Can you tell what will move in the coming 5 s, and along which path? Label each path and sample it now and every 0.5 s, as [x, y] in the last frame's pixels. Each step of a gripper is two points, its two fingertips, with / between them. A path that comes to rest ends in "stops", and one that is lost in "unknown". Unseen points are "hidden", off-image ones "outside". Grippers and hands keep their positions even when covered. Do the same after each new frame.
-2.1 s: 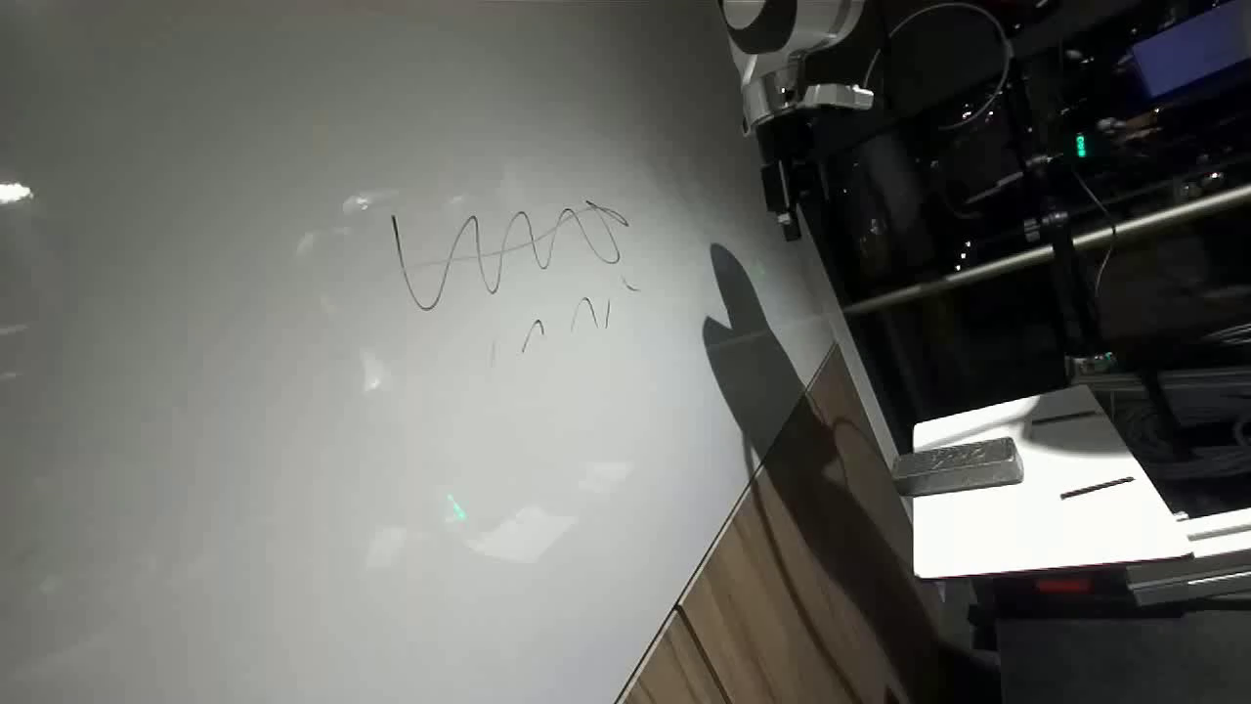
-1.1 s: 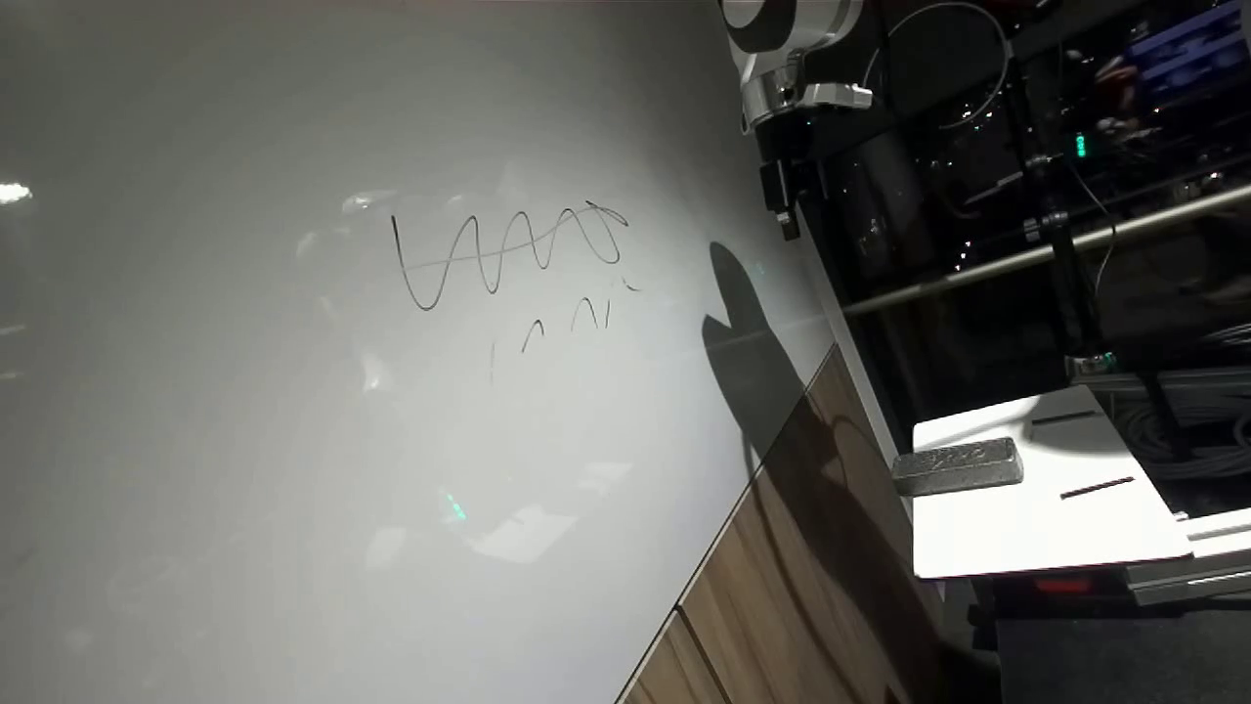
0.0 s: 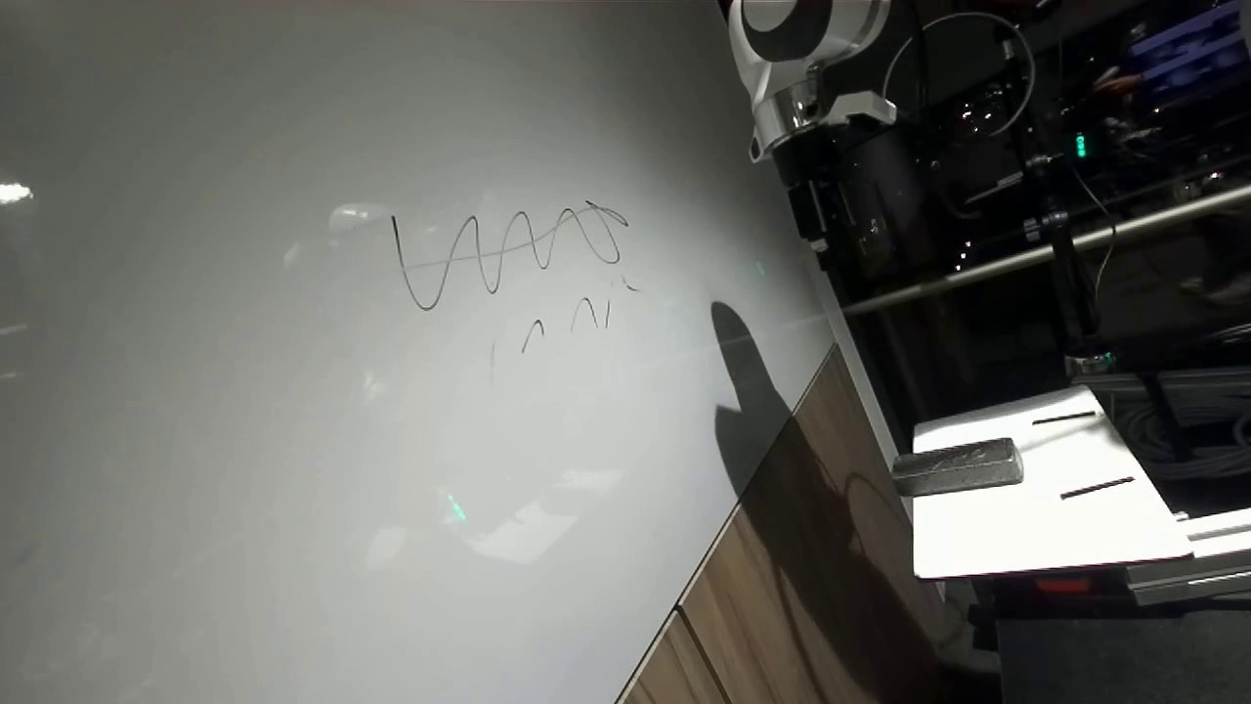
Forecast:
gripper: [849, 259]/[832, 269] [899, 323]/[895, 340] [886, 367]/[880, 391] [892, 382]/[885, 408] [914, 409]/[910, 441] [928, 424]/[926, 458] [935, 419]/[931, 453] [941, 420]/[937, 453] [950, 424]/[951, 457] [961, 441]/[972, 477] [962, 450]/[974, 487]

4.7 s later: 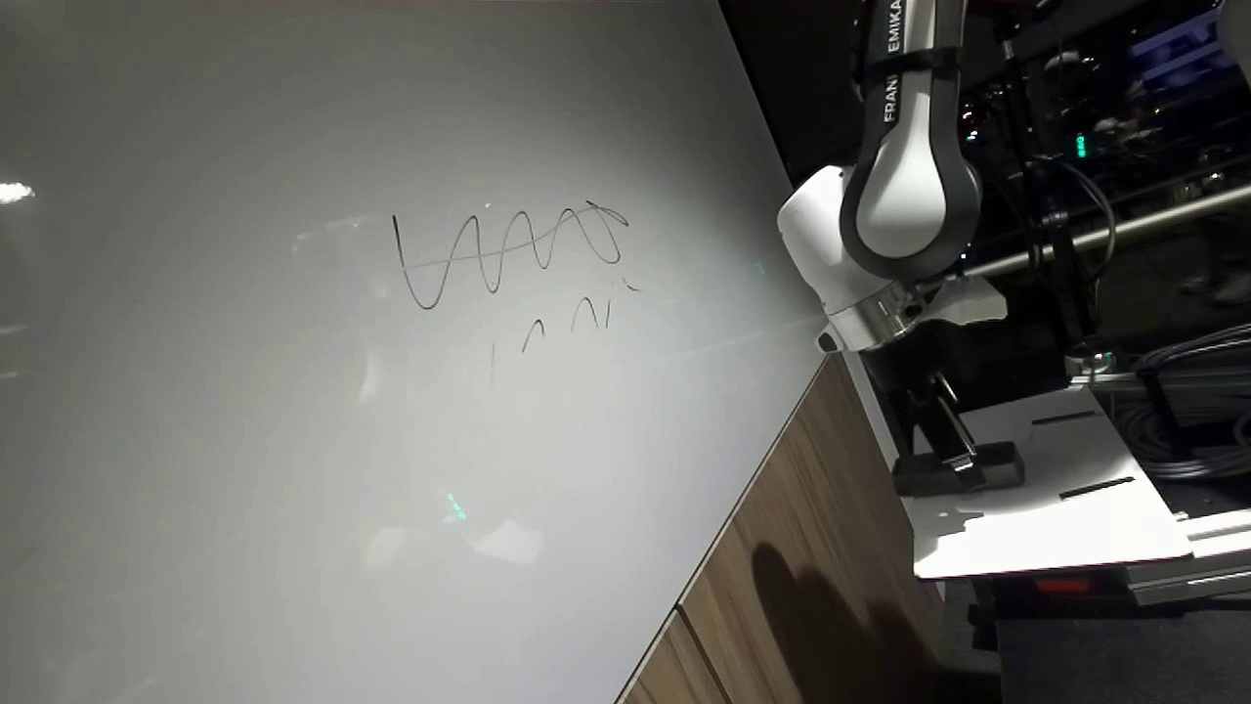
dark grey whiteboard eraser: [958, 469] [950, 472] [943, 474] [938, 475] [938, 475] [938, 475] [936, 478] [898, 464] [830, 405] [751, 298] [681, 228]
gripper: [966, 448]/[978, 485] [955, 451]/[966, 488] [944, 452]/[955, 492] [939, 452]/[953, 493] [939, 453]/[953, 494] [940, 452]/[953, 493] [946, 465]/[954, 491] [925, 464]/[932, 489] [849, 404]/[846, 423] [763, 289]/[753, 301] [701, 229]/[691, 235]

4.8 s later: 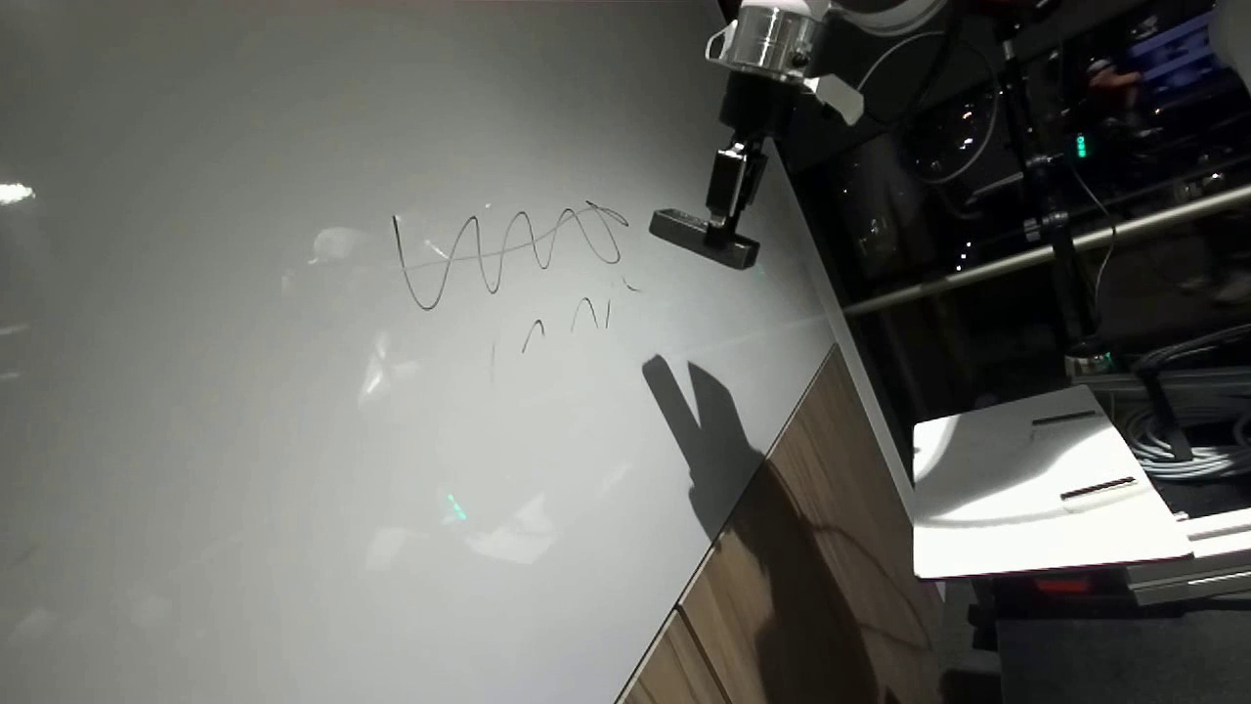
dark grey whiteboard eraser: [704, 239] [646, 212] [588, 185] [591, 190] [603, 199] [607, 208] [611, 212] [618, 222] stops
gripper: [723, 241]/[713, 249] [653, 208]/[640, 214] [600, 188]/[585, 196] [613, 195]/[599, 205] [619, 204]/[606, 216] [623, 211]/[612, 224] [628, 214]/[617, 228] [636, 225]/[626, 239] stops

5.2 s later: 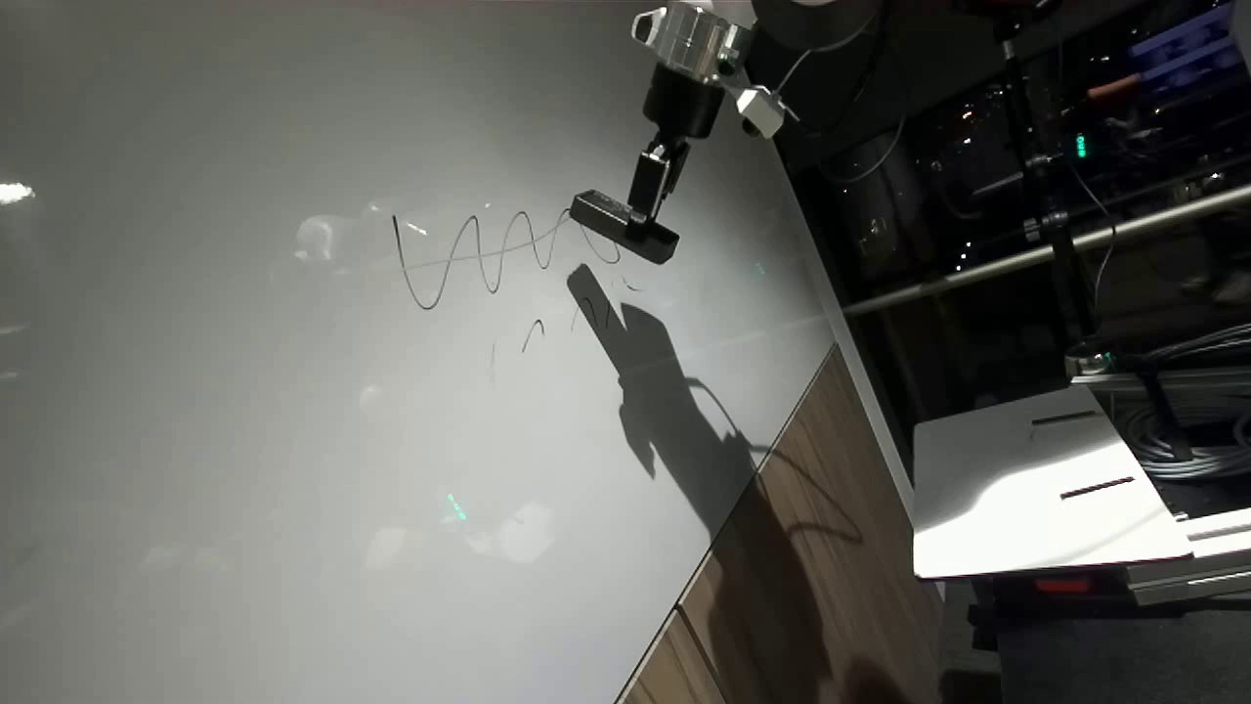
dark grey whiteboard eraser: [625, 227] [625, 231] [632, 238] [651, 251] [676, 287] [630, 240] [609, 215] [625, 223] [640, 231] [641, 239] [625, 242]
gripper: [641, 227]/[631, 240] [644, 232]/[634, 245] [649, 238]/[640, 250] [671, 247]/[663, 259] [692, 283]/[685, 294] [648, 274]/[636, 282] [611, 208]/[595, 210] [621, 215]/[606, 218] [658, 245]/[646, 252] [656, 247]/[644, 255] [637, 252]/[625, 260]

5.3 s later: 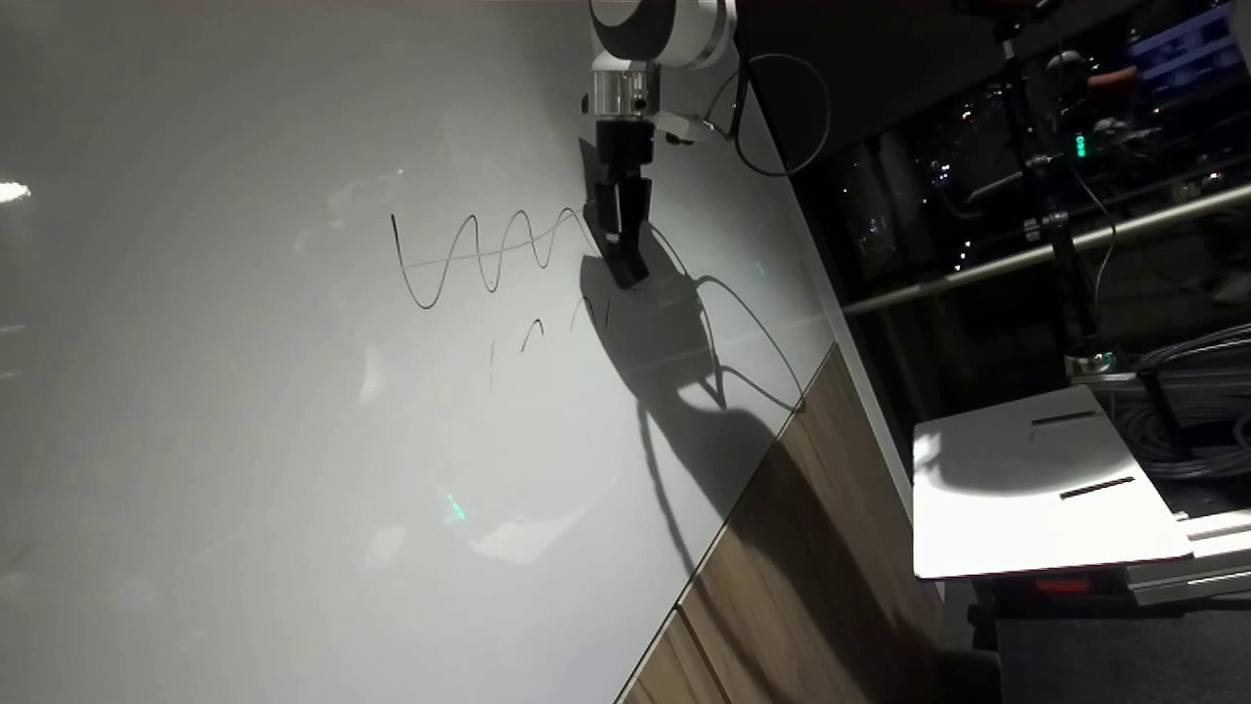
dark grey whiteboard eraser: [616, 244] [559, 246] [505, 254] [454, 264] [403, 275] [423, 269] [469, 258] [576, 227] [652, 206] [665, 203] [647, 211]
gripper: [630, 253]/[617, 260] [602, 256]/[590, 263] [432, 258]/[405, 261] [325, 295]/[283, 309] [422, 297]/[401, 320] [447, 277]/[427, 299] [500, 264]/[480, 286] [602, 227]/[586, 247] [678, 205]/[664, 221] [688, 207]/[671, 218] [668, 218]/[651, 228]

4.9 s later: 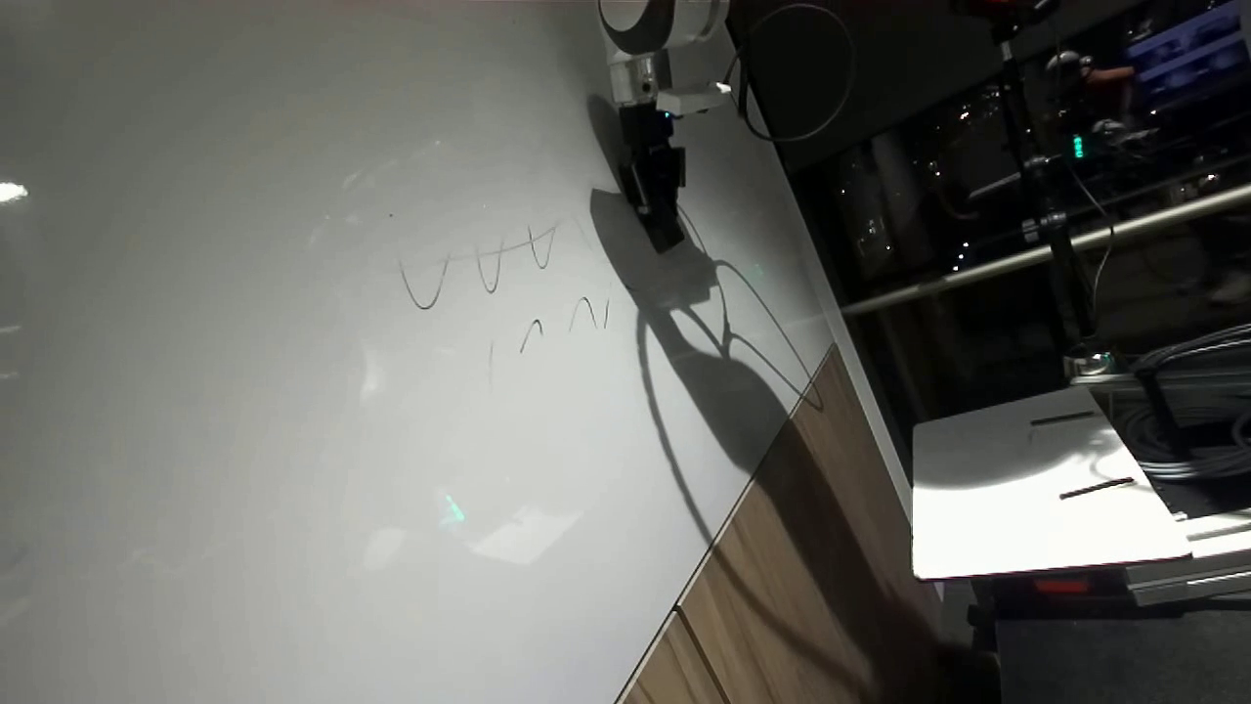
dark grey whiteboard eraser: [651, 211] [625, 213] [582, 222] [526, 233] [479, 235] [440, 239] [419, 240] [424, 247] [489, 244] [568, 223] [614, 213]
gripper: [672, 217]/[654, 227] [647, 223]/[629, 232] [612, 234]/[591, 242] [552, 250]/[528, 257] [506, 255]/[476, 261] [468, 260]/[433, 265] [444, 257]/[410, 264] [451, 266]/[418, 274] [514, 260]/[486, 269] [599, 232]/[578, 240] [638, 221]/[619, 230]

